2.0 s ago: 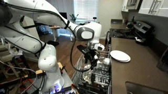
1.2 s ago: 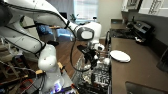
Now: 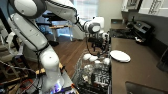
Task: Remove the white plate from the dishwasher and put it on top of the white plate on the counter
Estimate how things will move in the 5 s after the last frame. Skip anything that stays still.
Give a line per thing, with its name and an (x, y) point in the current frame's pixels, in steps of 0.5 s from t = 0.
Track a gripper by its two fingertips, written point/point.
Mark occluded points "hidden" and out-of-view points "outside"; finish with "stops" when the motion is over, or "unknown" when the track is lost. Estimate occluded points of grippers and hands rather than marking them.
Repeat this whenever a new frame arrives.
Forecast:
gripper: (102, 54)/(95, 52) (99, 52)/(92, 50) (96, 52)/(89, 51) (96, 53)/(89, 53) (96, 53)/(89, 52) (93, 53)/(87, 52) (89, 56)/(84, 54) (89, 57)/(84, 55) (88, 58)/(83, 55) (86, 58)/(81, 56) (84, 60)/(80, 57)

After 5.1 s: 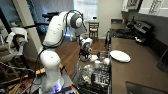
white plate: (78, 64) (78, 64) (78, 64) (78, 64) (78, 64) (79, 64) (79, 63) (79, 62) (80, 61) (80, 60) (82, 60)
gripper: (85, 60)/(80, 58) (83, 60)/(80, 59) (82, 60)/(80, 59) (80, 60)/(80, 59) (80, 60)/(80, 60) (81, 59)/(80, 59) (80, 58)/(80, 58) (80, 57)/(80, 57) (80, 56)/(79, 56) (80, 55)/(80, 54) (82, 55)/(81, 55)

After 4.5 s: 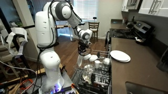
white plate: (80, 60) (82, 60) (84, 61) (84, 61) (85, 61) (88, 59) (92, 58) (94, 56) (96, 54) (97, 51) (98, 49)
gripper: (80, 54)/(80, 54) (82, 55)/(82, 55) (83, 55)/(83, 55) (83, 55)/(82, 55) (83, 55)/(82, 55) (84, 54)/(84, 54) (88, 53)/(88, 53) (88, 53)/(88, 53) (90, 52)/(90, 52) (91, 49)/(91, 49) (91, 47)/(91, 47)

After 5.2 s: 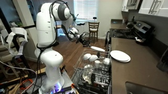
white plate: (98, 49) (98, 48) (98, 44) (98, 44) (98, 45) (98, 45) (99, 45) (101, 45) (102, 46) (103, 47) (104, 47)
gripper: (91, 47)/(91, 47) (92, 46)/(92, 47) (92, 44)/(92, 45) (92, 44)/(91, 45) (92, 45)/(91, 45) (92, 45)/(92, 46) (92, 45)/(92, 45) (94, 45)/(93, 46) (93, 46)/(93, 46) (95, 46)/(95, 47) (97, 46)/(97, 46)

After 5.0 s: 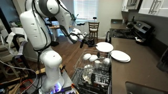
white plate: (104, 47) (107, 47) (109, 49) (109, 49) (110, 50) (113, 49) (115, 49) (115, 51) (115, 52) stops
gripper: (97, 46)/(97, 46) (99, 46)/(99, 46) (101, 47)/(101, 47) (101, 47)/(101, 48) (102, 48)/(102, 48) (105, 46)/(105, 46) (107, 47)/(107, 47) (108, 48)/(108, 48) (109, 49)/(108, 50) (106, 49)/(106, 49) (106, 49)/(106, 49)

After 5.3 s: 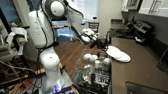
white plate: (114, 52) (115, 53) (116, 53) (116, 53) (117, 53) (118, 53) (119, 53) stops
gripper: (106, 49)/(106, 49) (107, 50)/(107, 50) (108, 50)/(107, 50) (108, 50)/(108, 50) (110, 50)/(110, 50) (111, 49)/(110, 49) (111, 50)/(111, 50) (112, 50)/(111, 51) (112, 50)/(111, 51) (113, 49)/(109, 51) (113, 49)/(108, 51)

